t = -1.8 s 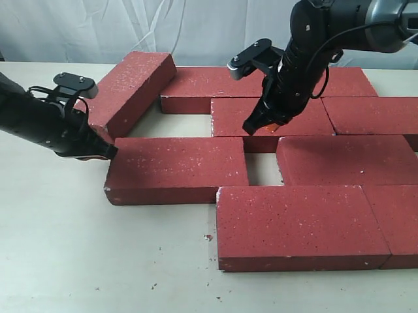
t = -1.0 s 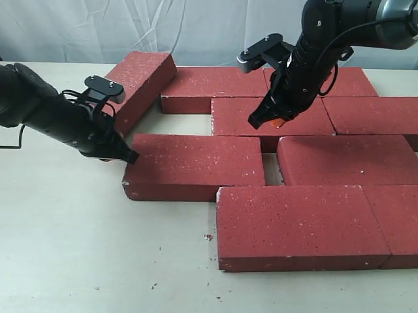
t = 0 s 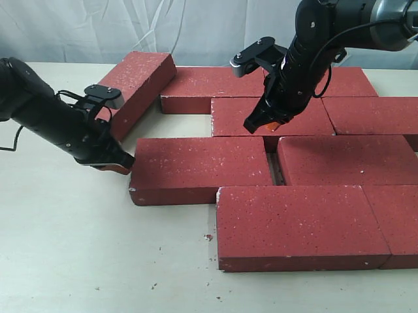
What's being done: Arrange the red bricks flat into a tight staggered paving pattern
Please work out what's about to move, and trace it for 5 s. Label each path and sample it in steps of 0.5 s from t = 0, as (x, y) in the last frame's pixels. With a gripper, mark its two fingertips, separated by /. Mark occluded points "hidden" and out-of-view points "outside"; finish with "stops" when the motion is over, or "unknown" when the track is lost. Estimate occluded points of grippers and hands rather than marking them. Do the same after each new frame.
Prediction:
red brick: (200, 170) (212, 170) stops
robot's left gripper: (130, 171)/(131, 171) (143, 171)/(144, 171) (147, 170)/(147, 170) (152, 169)/(153, 169) (134, 157)/(134, 157) (117, 97)/(117, 97) (60, 89)/(60, 89) (65, 89)/(65, 89) (105, 85)/(105, 85) (110, 17)/(110, 17) (148, 10)/(148, 10)
robot's right gripper: (270, 128)/(270, 128) (269, 128)/(269, 128) (268, 128)/(268, 128) (268, 128)/(268, 128) (268, 128)/(268, 128) (248, 117)/(248, 117) (160, 84)/(160, 84) (140, 71)/(140, 71) (184, 67)/(184, 67) (221, 103)/(221, 103) (207, 118)/(207, 118)

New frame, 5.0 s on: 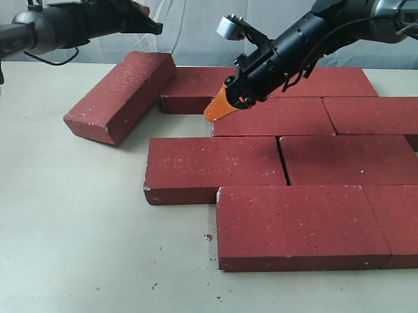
red brick: (121, 97) (121, 97) (120, 108) (120, 108) (118, 110) (114, 115) (108, 121) (101, 127) (101, 127) (102, 128) (100, 130)
robot's left gripper: (148, 10)/(148, 10) (159, 30)/(159, 30) (156, 48)/(156, 48) (142, 37)/(142, 37) (149, 49)/(149, 49) (121, 66)/(121, 66) (171, 68)/(172, 68) (116, 67)/(116, 67) (132, 60)/(132, 60) (120, 74)/(120, 74) (71, 90)/(71, 90)
robot's right gripper: (207, 118)/(207, 118) (178, 123)/(178, 123) (177, 123)/(177, 123) (177, 123)/(177, 123) (177, 122)/(177, 122) (177, 121)/(177, 121) (178, 117)/(178, 117) (178, 117)/(178, 117) (178, 117)/(178, 117) (178, 116)/(178, 116) (175, 118)/(175, 118)

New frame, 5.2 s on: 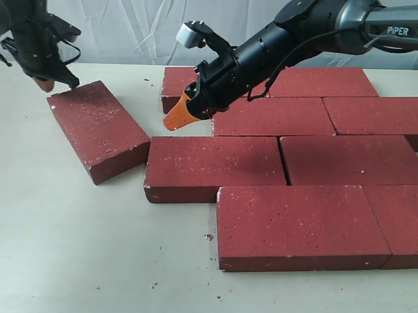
red brick: (99, 131) (99, 131) (99, 131) (99, 131) (98, 130) (96, 124) (92, 112) (90, 107) (90, 105) (90, 105) (98, 110)
robot's left gripper: (47, 87)/(47, 87) (17, 72)/(17, 72) (16, 82)/(17, 82) (24, 76)/(24, 76) (51, 88)/(51, 88) (54, 89)/(54, 89) (39, 92)/(39, 92) (18, 84)/(18, 84) (29, 93)/(29, 93) (27, 91)/(28, 91) (24, 87)/(24, 87)
robot's right gripper: (165, 126)/(165, 126) (140, 175)/(140, 175) (121, 175)/(121, 175) (118, 172)/(118, 172) (121, 168)/(121, 168) (126, 159)/(126, 159) (135, 129)/(135, 129) (162, 112)/(162, 112) (128, 78)/(128, 78) (122, 106)/(122, 106) (121, 108)/(121, 108)

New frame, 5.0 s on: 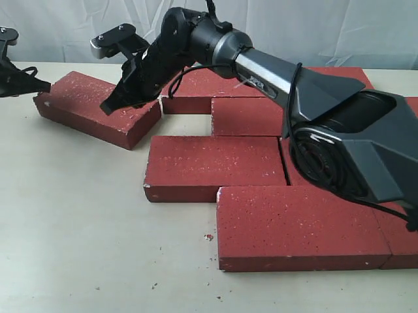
red brick: (98, 110) (98, 110) (98, 110) (98, 109) (98, 109) (97, 110) (97, 110) (97, 110) (97, 110) (93, 112) (90, 115)
robot's left gripper: (24, 87)/(24, 87) (27, 91)/(28, 91) (35, 85)/(36, 85) (40, 90)/(40, 90) (36, 93)/(37, 93) (28, 73)/(28, 73) (39, 96)/(39, 96) (29, 92)/(30, 92) (40, 94)/(40, 94) (37, 97)/(37, 97) (31, 115)/(31, 115)
robot's right gripper: (121, 108)/(121, 108) (155, 115)/(155, 115) (160, 128)/(160, 128) (150, 125)/(150, 125) (150, 125)/(150, 125) (160, 118)/(160, 118) (151, 122)/(151, 122) (154, 116)/(154, 116) (158, 119)/(158, 119) (146, 124)/(146, 124) (154, 119)/(154, 119)

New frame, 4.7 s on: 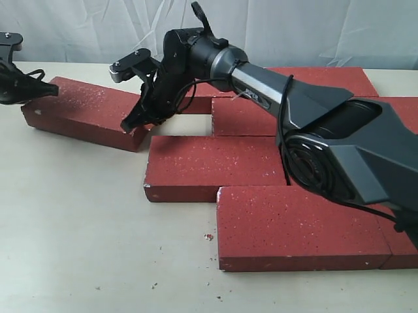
red brick: (88, 113) (91, 116) (93, 119) (95, 121) (95, 121) (97, 121) (98, 121) (99, 122) (99, 122) (99, 124) (99, 127)
robot's left gripper: (33, 96)/(33, 96) (31, 120)/(32, 120) (20, 104)/(20, 104) (6, 80)/(6, 80) (20, 90)/(20, 90) (46, 89)/(46, 89) (53, 89)/(53, 89) (40, 52)/(41, 52) (126, 66)/(126, 66) (148, 89)/(149, 90) (149, 95)/(149, 96)
robot's right gripper: (146, 126)/(146, 126) (161, 121)/(161, 121) (180, 99)/(180, 99) (213, 110)/(213, 110) (223, 111)/(223, 111) (219, 107)/(219, 107) (219, 107)/(219, 107) (218, 106)/(218, 106) (217, 105)/(217, 105) stops

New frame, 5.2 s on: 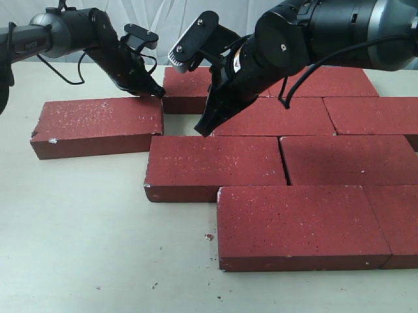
red brick: (99, 128) (99, 128) (100, 128) (100, 128) (100, 128) (100, 128) (102, 128) (114, 127) (126, 126) (142, 125) (149, 125)
robot's left gripper: (149, 95)/(150, 96) (154, 98)/(155, 98) (95, 54)/(96, 54) (48, 79)/(48, 79) (27, 101)/(27, 101) outside (31, 119)/(31, 119) (51, 121)/(52, 121) (67, 120)/(68, 120) (85, 120)/(86, 120) (95, 118)/(95, 118)
robot's right gripper: (216, 103)/(216, 103) (216, 103)/(216, 103) (216, 103)/(216, 103) (256, 110)/(256, 110) (273, 110)/(273, 110) (268, 103)/(268, 103) (262, 96)/(262, 96) (261, 95)/(261, 95) (258, 97)/(258, 97) stops

